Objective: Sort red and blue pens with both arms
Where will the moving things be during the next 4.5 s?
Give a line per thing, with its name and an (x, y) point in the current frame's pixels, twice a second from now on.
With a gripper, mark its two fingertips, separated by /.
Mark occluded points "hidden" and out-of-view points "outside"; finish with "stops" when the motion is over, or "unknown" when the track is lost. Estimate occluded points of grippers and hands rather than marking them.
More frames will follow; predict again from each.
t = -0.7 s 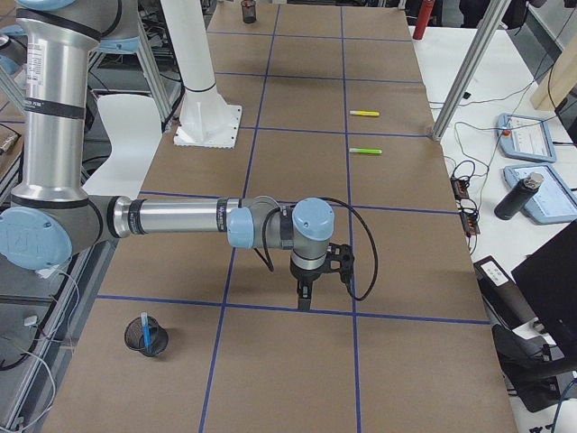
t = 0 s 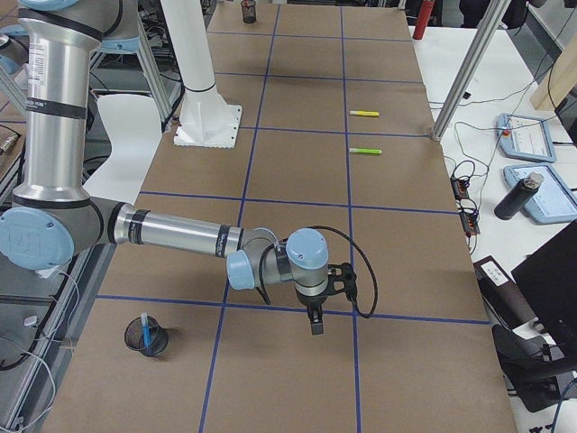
black robot gripper: (317, 334)/(317, 330) (311, 319)/(311, 316) (305, 306)/(305, 302) (303, 309)/(303, 305) (301, 311)/(301, 307) (303, 307)/(304, 303) (306, 303)/(306, 299) (308, 299)/(308, 296) stops

